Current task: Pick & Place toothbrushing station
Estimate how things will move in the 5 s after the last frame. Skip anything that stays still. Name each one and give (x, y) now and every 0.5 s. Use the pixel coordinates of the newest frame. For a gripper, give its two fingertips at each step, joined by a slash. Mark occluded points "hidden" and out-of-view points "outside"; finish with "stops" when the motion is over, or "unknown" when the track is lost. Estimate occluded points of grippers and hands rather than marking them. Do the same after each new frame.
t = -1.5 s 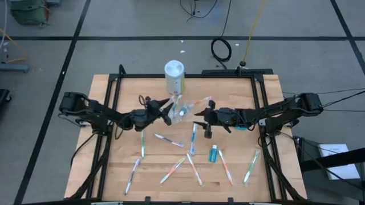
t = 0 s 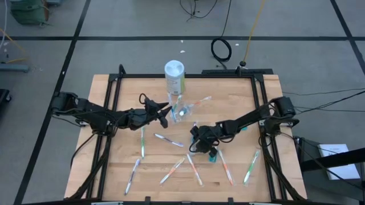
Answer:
blue wrapped toothbrush: (193, 138) (193, 137) (193, 136) (188, 115) (185, 105) (186, 102) stops
robot's left gripper: (169, 103)/(172, 107) (169, 105)/(172, 108) (169, 106)/(172, 109) (169, 106)/(172, 109) (169, 107)/(171, 110) (168, 106)/(171, 110) (170, 109)/(173, 113) (170, 110)/(173, 113) (177, 118)/(178, 122) (181, 144)/(181, 149) (178, 156)/(180, 161)
robot's right gripper: (194, 150)/(190, 145) (193, 148)/(191, 145) (189, 141)/(189, 141) (186, 112)/(186, 112) (184, 99)/(184, 99) (187, 96)/(187, 96) (190, 98)/(192, 97) (188, 102)/(190, 97) (200, 133)/(198, 128) (201, 134)/(198, 128) (201, 137)/(199, 132)

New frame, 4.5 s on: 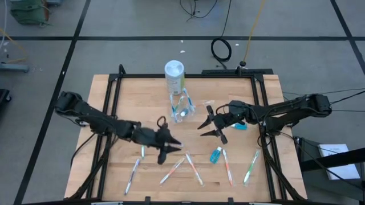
orange wrapped toothbrush: (172, 171) (172, 171) (172, 171) hidden hidden (175, 118) (176, 106) (174, 107) (172, 109) stops
robot's left gripper: (181, 144)/(181, 149) (178, 156)/(180, 161) (179, 162)/(180, 167) (179, 161)/(179, 162) (170, 125)/(170, 125) (176, 112)/(176, 112) (180, 105)/(180, 105) (175, 107)/(175, 107) (171, 110)/(171, 110) (170, 109)/(171, 110) (167, 106)/(172, 109)
robot's right gripper: (201, 134)/(198, 128) (201, 137)/(199, 132) (206, 150)/(202, 144) (206, 151)/(203, 145) (206, 151)/(203, 145) (206, 150)/(202, 145) (202, 144)/(200, 138) (197, 123)/(198, 117) (197, 123)/(198, 117) (197, 124)/(198, 118) (199, 127)/(200, 121)

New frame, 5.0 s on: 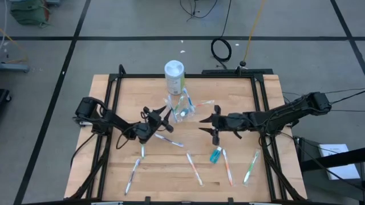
green wrapped toothbrush: hidden hidden (236, 120) (236, 120) (236, 120) (236, 120) (234, 120) (212, 120) (199, 107) (196, 92) (194, 95)
robot's left gripper: (167, 106)/(172, 109) (166, 106)/(171, 109) (170, 111)/(174, 115) (171, 115)/(174, 119) (171, 117)/(174, 121) stops
robot's right gripper: (199, 127)/(200, 121) (206, 127)/(207, 122) (218, 124)/(220, 120) (236, 120)/(238, 116) (241, 119)/(243, 115) (241, 121)/(242, 119) (237, 113)/(237, 113) (217, 114)/(217, 114) (200, 97)/(200, 97) (200, 82)/(200, 82) (197, 87)/(197, 87)

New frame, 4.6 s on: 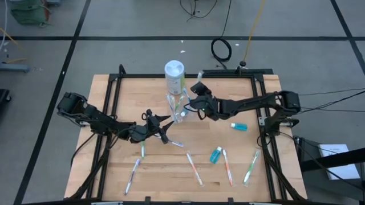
green wrapped toothbrush: (196, 89) (193, 97) (192, 103) (192, 104) (193, 106) (193, 107) (195, 105) (198, 103) stops
robot's left gripper: (171, 116)/(174, 121) (170, 117)/(173, 122) (170, 117)/(173, 122) (170, 117)/(173, 122) (170, 117)/(173, 122) (171, 120)/(174, 125) (171, 120)/(174, 125) (171, 120)/(174, 125) (179, 124)/(182, 130) (177, 135)/(178, 141) (176, 139)/(177, 145)
robot's right gripper: (200, 82)/(200, 82) (196, 89)/(196, 89) (194, 97)/(194, 97) (196, 104)/(196, 103) (199, 101)/(199, 97) (196, 108)/(197, 104) (192, 114)/(194, 109) (191, 116)/(193, 110) (192, 120)/(195, 114) (197, 133)/(198, 127) (198, 133)/(199, 127)

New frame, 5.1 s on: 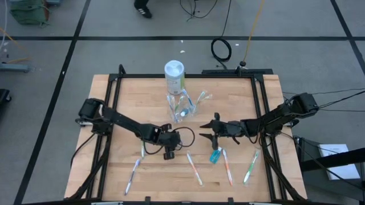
purple wrapped toothbrush: (169, 140) (173, 130) (178, 121) (181, 113) (177, 111) (172, 109) (171, 108) stops
robot's left gripper: (175, 140)/(176, 146) (176, 143)/(176, 144) (183, 123)/(183, 123) (185, 109)/(185, 109) (184, 106)/(184, 106) (176, 109)/(177, 110) (173, 109)/(176, 112) (168, 108)/(174, 111) (159, 107)/(166, 112) (158, 110)/(165, 114) (163, 113)/(169, 119)
robot's right gripper: (199, 133)/(199, 127) (199, 134)/(200, 128) (199, 134)/(200, 128) (199, 134)/(200, 128) (199, 134)/(200, 128) (200, 134)/(200, 128) (200, 134)/(200, 128) (200, 134)/(201, 128) (200, 135)/(201, 129) (202, 153)/(200, 147) (221, 151)/(218, 146)

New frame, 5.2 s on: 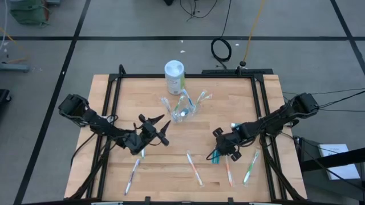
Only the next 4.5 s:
small blue mouthwash bottle: (216, 155) (216, 156) (216, 156) (216, 157) (209, 145) (194, 121) (189, 109) stops
robot's left gripper: (165, 115)/(171, 121) (165, 115)/(171, 120) (167, 117)/(172, 123) (167, 117)/(172, 123) (167, 117)/(172, 124) (172, 117)/(176, 123) (172, 113)/(177, 119) (172, 108)/(177, 114) stops
robot's right gripper: (219, 153)/(216, 147) (219, 151)/(215, 147) (220, 150)/(215, 148) (219, 153)/(214, 152) (212, 144)/(209, 143) (197, 107)/(195, 107) (191, 100)/(189, 101) (189, 97)/(187, 98) (186, 99)/(183, 100) (189, 91)/(187, 91)

